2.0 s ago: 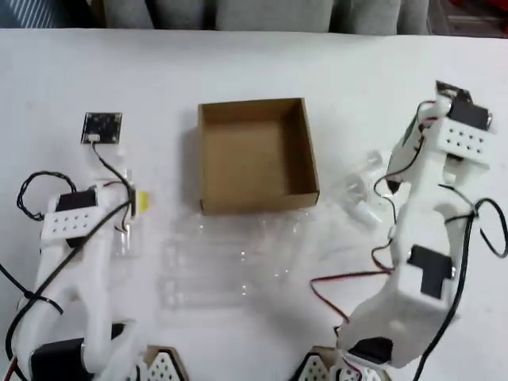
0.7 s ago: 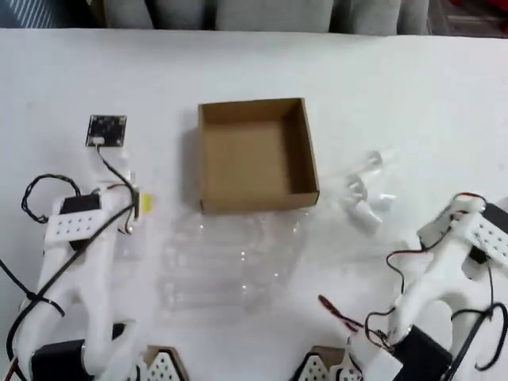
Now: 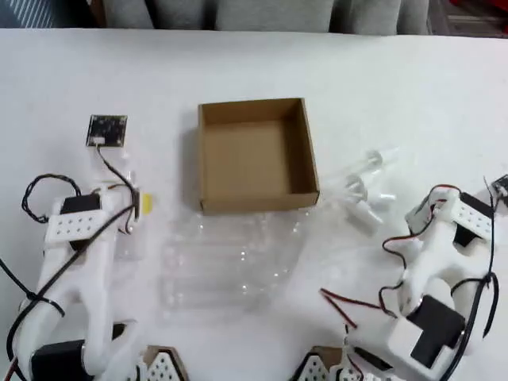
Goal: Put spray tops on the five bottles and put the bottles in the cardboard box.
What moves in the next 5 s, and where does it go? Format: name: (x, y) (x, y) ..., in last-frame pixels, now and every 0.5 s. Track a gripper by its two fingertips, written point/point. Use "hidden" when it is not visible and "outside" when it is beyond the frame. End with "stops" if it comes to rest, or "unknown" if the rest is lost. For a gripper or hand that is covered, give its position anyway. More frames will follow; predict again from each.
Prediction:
clear plastic bottle: (128, 219) (128, 221) (128, 221) (126, 189) (155, 176) (206, 188) (209, 198) (213, 207) stops
white spray top: (403, 244) (406, 244) hidden hidden hidden (389, 25) (323, 52) (257, 78) (243, 88) (238, 87) (242, 75)
left gripper: (113, 203)/(150, 203) (113, 204)/(151, 207) (113, 204)/(151, 207) (107, 167)/(146, 165) (135, 146)/(179, 150) (187, 152)/(240, 170) (193, 160)/(243, 181) (199, 168)/(245, 191) stops
right gripper: (411, 233)/(422, 255) (403, 238)/(415, 254) (409, 222)/(425, 234) (421, 176)/(442, 185) (404, 98)/(438, 104) (366, 13)/(418, 16) (298, 42)/(349, 39) (231, 71)/(280, 61) (218, 82)/(263, 71) (213, 82)/(257, 71) (217, 69)/(262, 59)

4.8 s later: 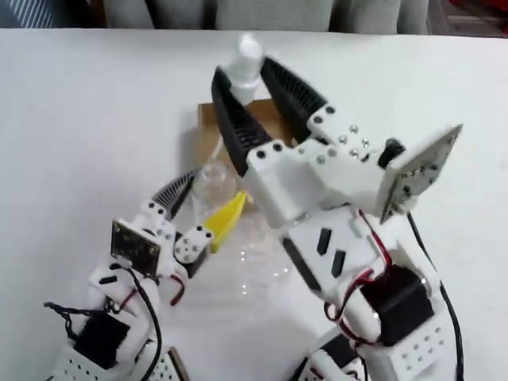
clear plastic bottle: (213, 207) (213, 207) (213, 207) (213, 207) (213, 207) (213, 207) (213, 207) (213, 207) (212, 179) (224, 153) (255, 160)
white spray top: (244, 73) (239, 80) (236, 84) (248, 67) (245, 68) (229, 92) (216, 155) (216, 155) (211, 125) (218, 97) (247, 109)
left gripper: (199, 168)/(245, 191) (199, 168)/(245, 191) (199, 168)/(245, 191) (199, 168)/(245, 190) (199, 168)/(245, 191) (199, 168)/(245, 191) (199, 168)/(245, 191) (199, 168)/(245, 191) (197, 144)/(243, 161) (206, 120)/(253, 134) (235, 128)/(283, 141)
right gripper: (218, 67)/(264, 56) (215, 73)/(257, 63) (213, 78)/(252, 68) (222, 59)/(266, 49) (219, 60)/(262, 52) (208, 83)/(245, 73) (209, 110)/(250, 91) (275, 137)/(291, 129) (268, 173)/(276, 170) (244, 197)/(254, 191) (241, 206)/(255, 196)

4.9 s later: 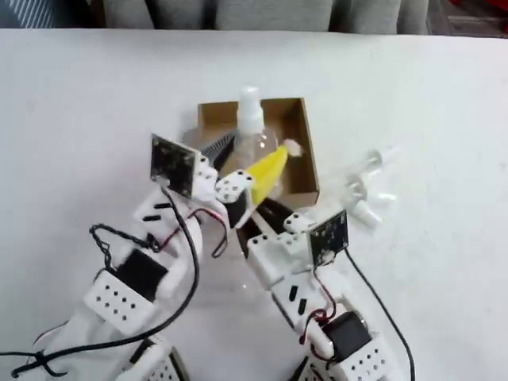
clear plastic bottle: (259, 164) (246, 148) (234, 133) (221, 117) (221, 116) (220, 114) (219, 114) (220, 115) (219, 111) (220, 114) (220, 117)
white spray top: (250, 112) (239, 101) (228, 90) (217, 79) (216, 77) (215, 76) (215, 75) (216, 75) (215, 69) (217, 74) (218, 78)
left gripper: (237, 131)/(287, 145) (227, 119)/(274, 130) (216, 106)/(261, 115) (206, 94)/(248, 99) (205, 93)/(245, 97) (204, 92)/(242, 95) (204, 91)/(240, 93) (205, 92)/(239, 96) (204, 89)/(239, 93) (205, 91)/(239, 97) (206, 94)/(240, 100)
right gripper: (236, 208)/(251, 196) (254, 202)/(267, 194) (272, 197)/(283, 192) (291, 191)/(299, 190) (294, 192)/(303, 190) (297, 193)/(306, 190) stops

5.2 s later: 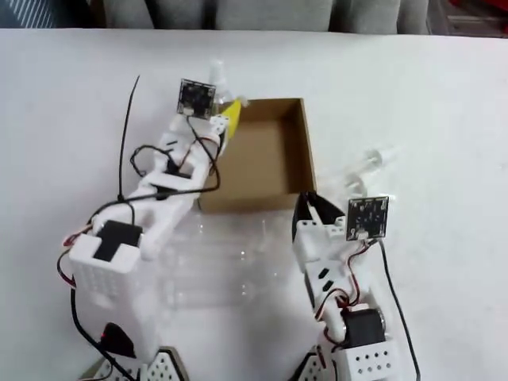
left gripper: (206, 94)/(240, 100) (203, 96)/(245, 109) (202, 98)/(250, 117) (191, 113)/(244, 129) (181, 136)/(236, 154) (166, 161)/(225, 181) (172, 192)/(219, 221) (194, 229)/(217, 271) (216, 266)/(214, 321) (214, 260)/(215, 316) (216, 264)/(214, 321)
right gripper: (301, 193)/(310, 191) (301, 193)/(310, 191) (301, 193)/(310, 191) (301, 193)/(310, 191) (301, 193)/(310, 191) (301, 193)/(310, 191) (329, 205)/(339, 203) (377, 224)/(389, 222) (424, 244)/(438, 240) (431, 248)/(445, 245) (429, 247)/(443, 244)

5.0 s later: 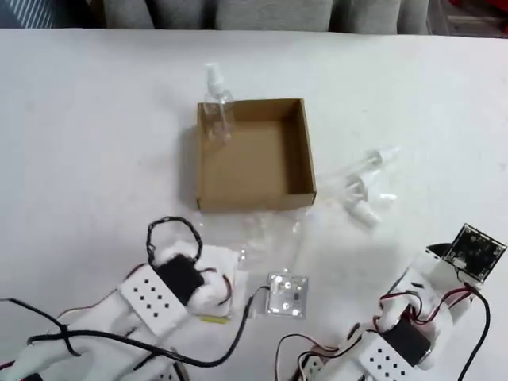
clear plastic bottle: hidden hidden hidden hidden hidden hidden (127, 244) (131, 233) (137, 218) stops
clear plastic bottle: (213, 258) (213, 254) (213, 250) stops
clear plastic bottle: (222, 229) (222, 225) (222, 221) stops
left gripper: (216, 264)/(214, 321) (220, 262)/(218, 319) (223, 261)/(223, 318) (227, 263)/(226, 316) (230, 269)/(227, 313) (215, 266)/(215, 307) (156, 238)/(176, 271) (124, 216)/(158, 237) (125, 208)/(162, 219) (124, 207)/(166, 216) (123, 206)/(170, 214)

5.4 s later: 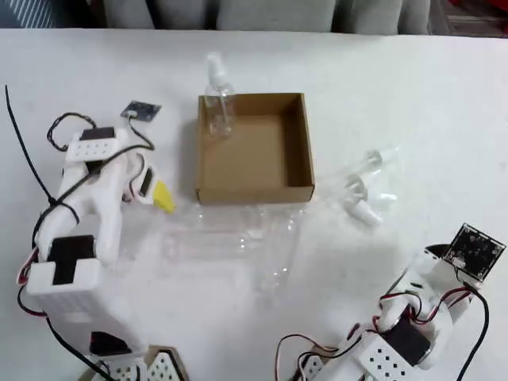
clear plastic bottle: (140, 220) (140, 220) (139, 219) (138, 217) (138, 219) (141, 224) (140, 224) (138, 226) (136, 224) (135, 203) (139, 172)
left gripper: (121, 206)/(173, 212) (122, 203)/(170, 217) (124, 199)/(166, 219) (124, 200)/(164, 215) (123, 204)/(160, 216) (124, 208)/(165, 216) (125, 209)/(167, 220) (125, 214)/(164, 224) (124, 214)/(161, 222) (121, 187)/(159, 191) (122, 151)/(163, 151)

